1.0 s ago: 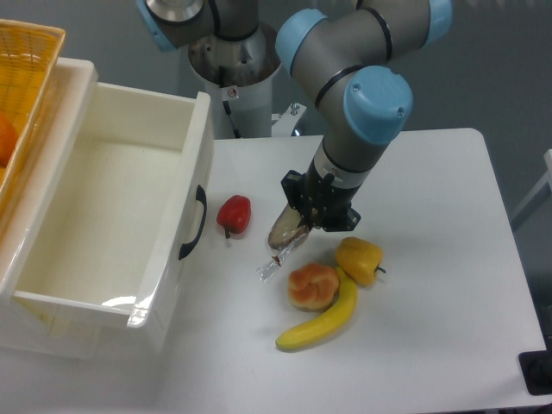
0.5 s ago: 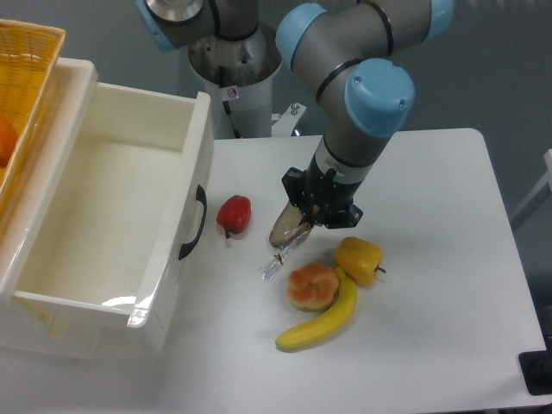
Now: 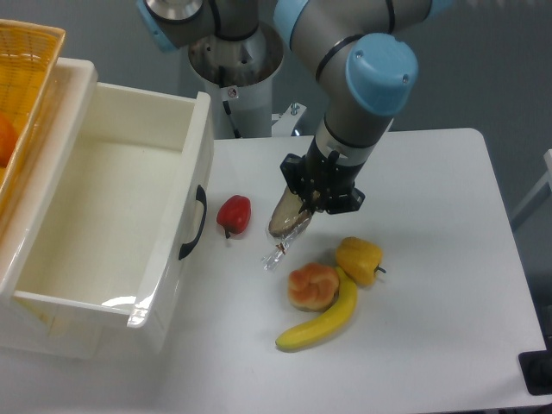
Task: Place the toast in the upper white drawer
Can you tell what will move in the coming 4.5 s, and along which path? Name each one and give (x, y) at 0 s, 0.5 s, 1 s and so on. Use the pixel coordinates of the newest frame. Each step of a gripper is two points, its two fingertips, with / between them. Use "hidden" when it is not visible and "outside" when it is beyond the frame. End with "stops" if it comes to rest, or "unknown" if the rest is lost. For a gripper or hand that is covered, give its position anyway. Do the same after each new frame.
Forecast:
toast slice in clear wrapper: (290, 214) (268, 170) (246, 126) (222, 92) (191, 103) (157, 133) (132, 150) (129, 176) (149, 221) (155, 236)
gripper: (312, 214)/(312, 214) (293, 177)/(293, 177) (272, 115)/(272, 115) (241, 90)/(241, 90) (215, 97)/(215, 97) (179, 134)/(179, 134) (150, 151)/(150, 151) (158, 164)/(128, 150) (160, 166)/(126, 149) (217, 173)/(157, 150)

